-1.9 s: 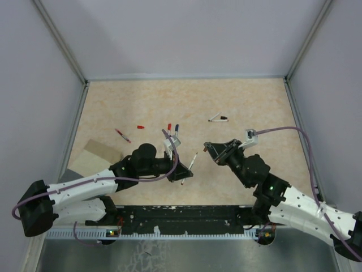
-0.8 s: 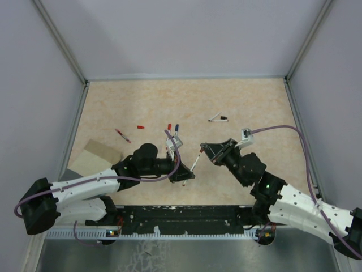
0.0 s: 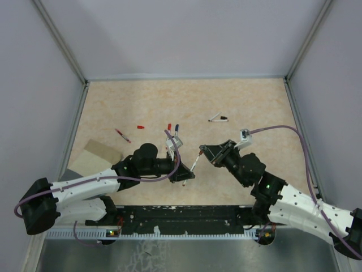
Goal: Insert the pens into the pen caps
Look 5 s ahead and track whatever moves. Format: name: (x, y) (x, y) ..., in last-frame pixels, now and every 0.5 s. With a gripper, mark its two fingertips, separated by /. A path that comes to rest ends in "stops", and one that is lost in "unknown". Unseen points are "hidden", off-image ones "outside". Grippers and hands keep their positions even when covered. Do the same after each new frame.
white marker pen with brown tip: (192, 169) (192, 171) (192, 172) (192, 172) (192, 172) (191, 172) (191, 173) (191, 174) (190, 175) (190, 167) (191, 157)
brown pen cap: (201, 152) (200, 153) (200, 155) (201, 156) (199, 158) (197, 160) (197, 160) (198, 160) (198, 161) (197, 153) (196, 143)
robot's left gripper: (195, 176)/(195, 176) (195, 176)/(195, 176) (195, 177)/(195, 177) (195, 176)/(195, 176) (195, 177)/(195, 177) (195, 174)/(195, 174) (193, 176)/(193, 176) (189, 181)/(189, 181) (190, 180)/(190, 180) (199, 171)/(199, 171) (197, 158)/(197, 158)
robot's right gripper: (201, 146)/(202, 146) (200, 147)/(201, 148) (199, 149)/(200, 149) (200, 150)/(201, 150) (199, 151)/(200, 151) (197, 154)/(198, 154) (193, 159)/(194, 159) (190, 166)/(191, 166) (191, 166)/(192, 167) (199, 156)/(200, 156) (196, 164)/(198, 164)

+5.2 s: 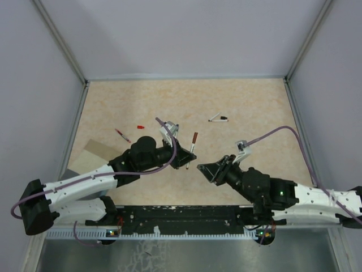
white marker pen with brown tip: (191, 152) (191, 147) (185, 138) (182, 134) (181, 137) stops
brown pen cap: (195, 138) (197, 134) hidden hidden hidden (182, 128) stops
thin red pen: (123, 135) (123, 135) (123, 135) hidden hidden hidden (123, 135) (123, 135) (123, 136) (131, 140) (150, 150)
robot's left gripper: (195, 155)/(195, 155) (192, 153)/(192, 153) (184, 141)/(184, 141) (181, 139)/(181, 139) (179, 139)/(183, 140) (175, 125)/(180, 126) (126, 128)/(133, 126) (118, 137)/(124, 134) (120, 138)/(125, 135) (123, 137)/(123, 137) (130, 135)/(130, 135)
robot's right gripper: (198, 165)/(201, 165) (202, 171)/(207, 171) (207, 177)/(212, 177) (209, 179)/(213, 180) (209, 180)/(214, 180) (209, 181)/(214, 180) (206, 181)/(211, 180) (204, 182)/(209, 181) stops

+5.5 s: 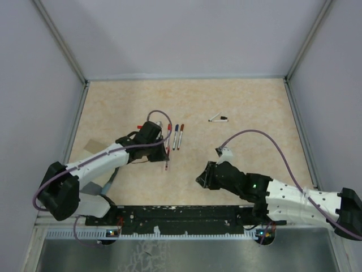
thin red pen: (167, 159) (182, 163) (195, 168) (196, 168) (196, 168) (190, 163) (184, 159) (169, 161) (159, 164) (152, 162) (146, 159)
robot's left gripper: (168, 159)/(168, 159) (190, 170)/(190, 170) (195, 170)/(195, 170) (198, 172)/(198, 172) (194, 172)/(199, 171) (199, 170)/(199, 170) (189, 163)/(189, 163) (170, 162)/(170, 162) (163, 166)/(163, 166) (156, 165)/(156, 165) (150, 161)/(150, 161)
robot's right gripper: (197, 178)/(201, 179) (194, 178)/(199, 179) (191, 178)/(196, 180) (194, 178)/(194, 178) (193, 175)/(193, 175) (193, 175)/(193, 175) (191, 171)/(196, 171) (200, 165)/(207, 165) (204, 154)/(211, 153) (175, 147)/(181, 146) (155, 143)/(160, 142)

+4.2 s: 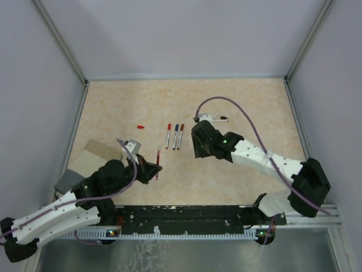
thin red pen: (158, 165) (149, 160) (145, 159) (143, 159) (146, 160) (150, 161) (157, 163) (158, 164) (158, 164) (161, 165) (170, 168)
robot's left gripper: (161, 167)/(161, 167) (151, 162)/(151, 162) (148, 161)/(148, 161) (147, 161)/(147, 161) (146, 160)/(146, 160) (154, 163)/(154, 163) (160, 165)/(160, 165) (161, 166)/(161, 166) (161, 166)/(161, 166) (163, 167)/(163, 167) (173, 169)/(173, 169)
robot's right gripper: (195, 152)/(202, 150) (162, 144)/(168, 143) (155, 145)/(160, 144) (156, 149)/(160, 148) (159, 152)/(161, 152) (193, 168)/(194, 168) (208, 175)/(209, 174) (206, 177)/(208, 176) (205, 177)/(208, 176) (210, 179)/(211, 179) (203, 162)/(204, 162)

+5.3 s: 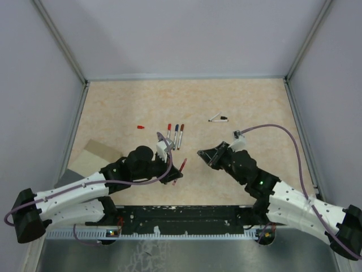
thin red pen: (180, 172) (183, 170) (183, 169) (183, 168) (182, 167) (180, 168) (177, 168) (177, 159) stops
clear pen cap: (199, 155) (193, 152) (191, 151) (189, 152) (187, 152) (184, 153) (180, 153) (180, 144) stops
robot's left gripper: (182, 174)/(182, 174) (186, 174)/(186, 174) (185, 172)/(185, 172) (185, 171)/(185, 171) (185, 168)/(185, 168) (183, 168)/(183, 168) (179, 170)/(179, 170) (180, 161)/(180, 161) (180, 160)/(180, 160) (180, 161)/(180, 161) (181, 162)/(181, 162)
robot's right gripper: (200, 152)/(200, 152) (194, 146)/(194, 147) (192, 147)/(192, 147) (189, 148)/(190, 149) (187, 148)/(187, 148) (184, 149)/(185, 149) (180, 153)/(181, 153) (182, 163)/(185, 163) (186, 145)/(194, 144) (176, 140)/(185, 140) (176, 140)/(183, 140)

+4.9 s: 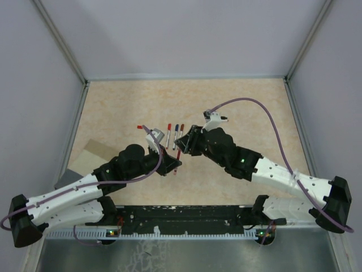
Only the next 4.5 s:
thin red pen: (178, 160) (178, 160) (178, 161) (177, 161) (168, 178) (174, 174) (184, 162) (182, 152) (176, 153) (159, 132)
clear pen cap: (180, 145) (181, 145) (181, 146) (182, 147) (176, 165) (181, 160) (189, 149) (186, 136) (182, 141) hidden
robot's left gripper: (181, 162)/(181, 162) (182, 163)/(182, 163) (181, 163)/(181, 163) (179, 162)/(179, 162) (171, 179)/(171, 179) (174, 177)/(174, 177) (186, 163)/(186, 163) (185, 154)/(185, 154) (177, 156)/(177, 156) (160, 135)/(160, 135)
robot's right gripper: (176, 140)/(183, 140) (179, 139)/(181, 139) (181, 140)/(181, 140) (181, 142)/(181, 142) (176, 163)/(177, 163) (179, 160)/(180, 160) (189, 143)/(191, 143) (193, 149)/(198, 148) (200, 153)/(206, 153) (209, 162)/(217, 162)

